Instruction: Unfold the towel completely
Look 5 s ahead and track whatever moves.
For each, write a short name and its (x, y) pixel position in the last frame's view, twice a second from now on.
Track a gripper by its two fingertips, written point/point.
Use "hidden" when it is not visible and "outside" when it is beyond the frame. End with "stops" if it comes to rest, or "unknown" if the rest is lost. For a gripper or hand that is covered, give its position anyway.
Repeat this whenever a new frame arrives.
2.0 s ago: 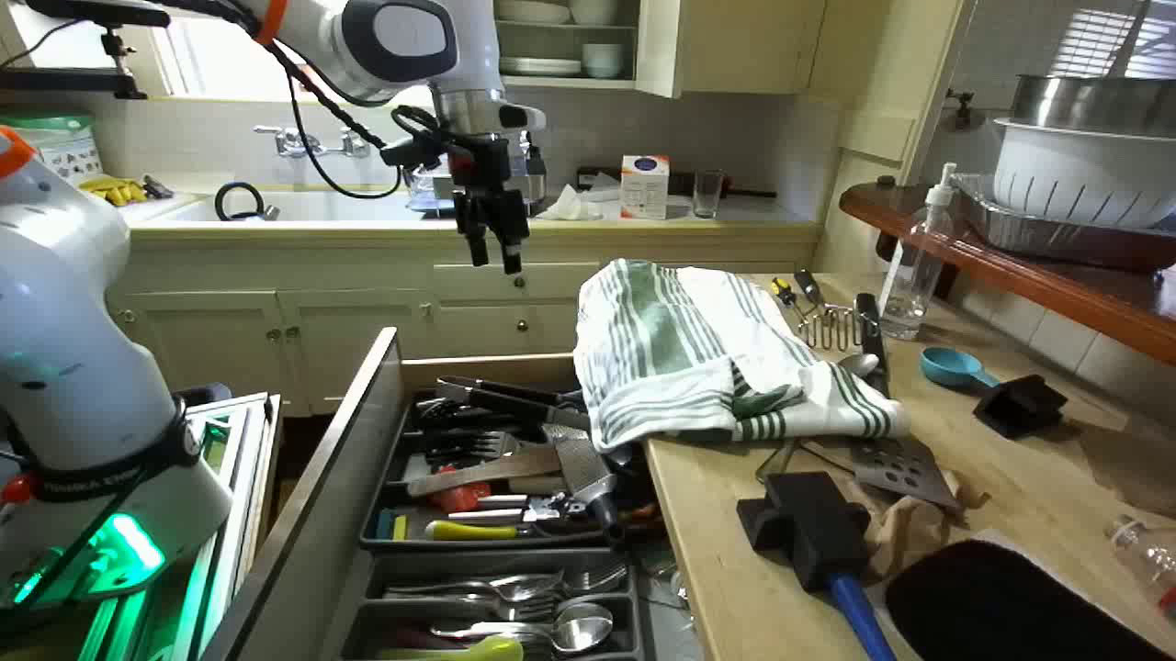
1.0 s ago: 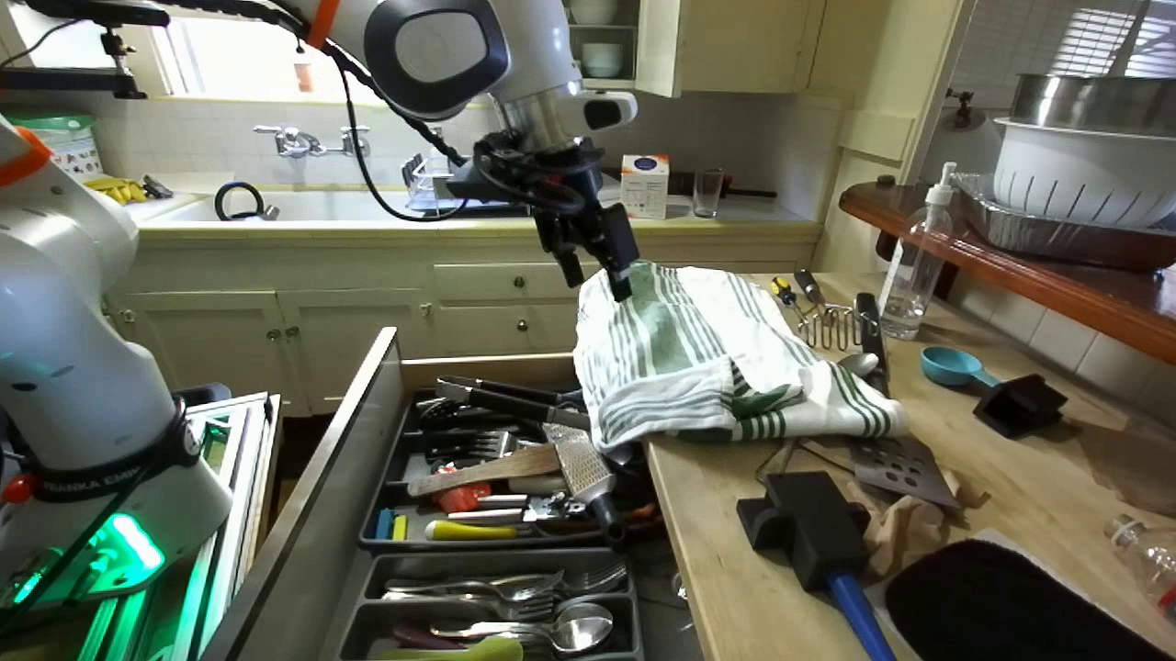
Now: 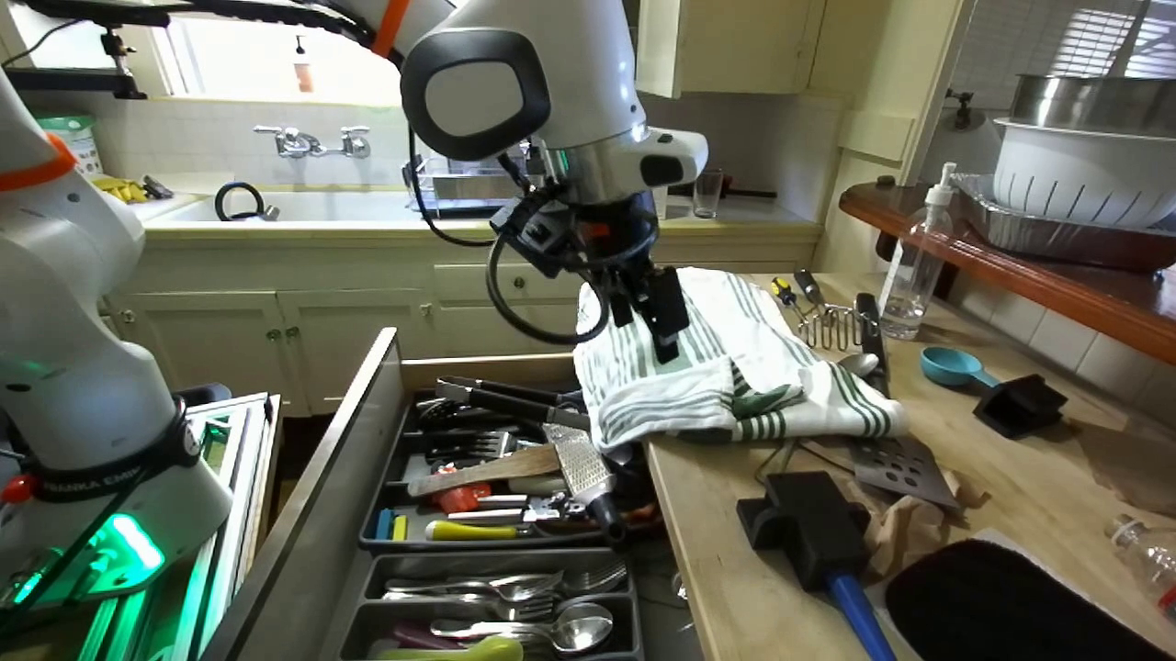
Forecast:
white towel with green stripes: (707, 362) (707, 362) (707, 362) (707, 362) (706, 363) (697, 381) (693, 395) stops
gripper: (667, 357)/(625, 326) (709, 400)/(673, 352) (731, 436)/(699, 387) (727, 440)/(711, 415) (720, 424)/(717, 419) (632, 495)/(632, 489) (666, 415)/(658, 384) (772, 298)/(723, 290) (813, 303)/(755, 302) (833, 334)/(774, 330) (866, 360)/(807, 358)

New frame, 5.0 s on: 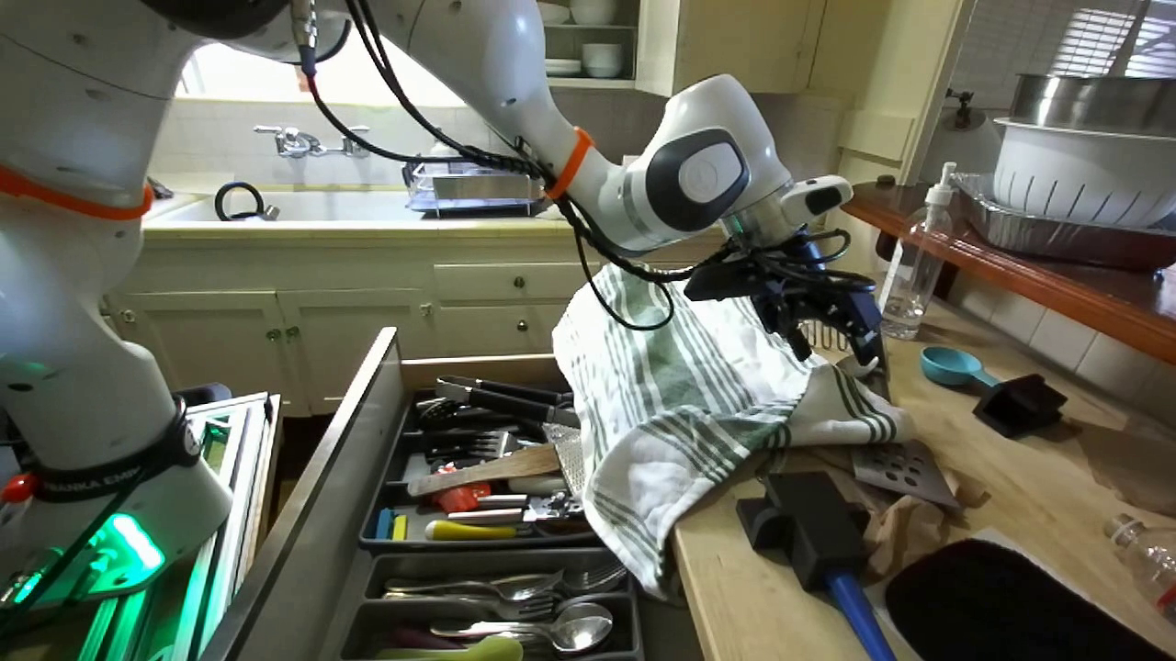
white towel with green stripes: (693, 395) (694, 395) (705, 401) (717, 408) (728, 417) (728, 417) (727, 416) (722, 410) (716, 403) stops
gripper: (866, 360)/(807, 358) (861, 378)/(831, 377) (850, 380)/(845, 380) (988, 412)/(980, 412) (965, 387)/(914, 379) (818, 316)/(770, 296) (740, 341)/(703, 309) (727, 344)/(690, 315) (723, 332)/(684, 308) (724, 326)/(686, 303) (734, 300)/(695, 277)

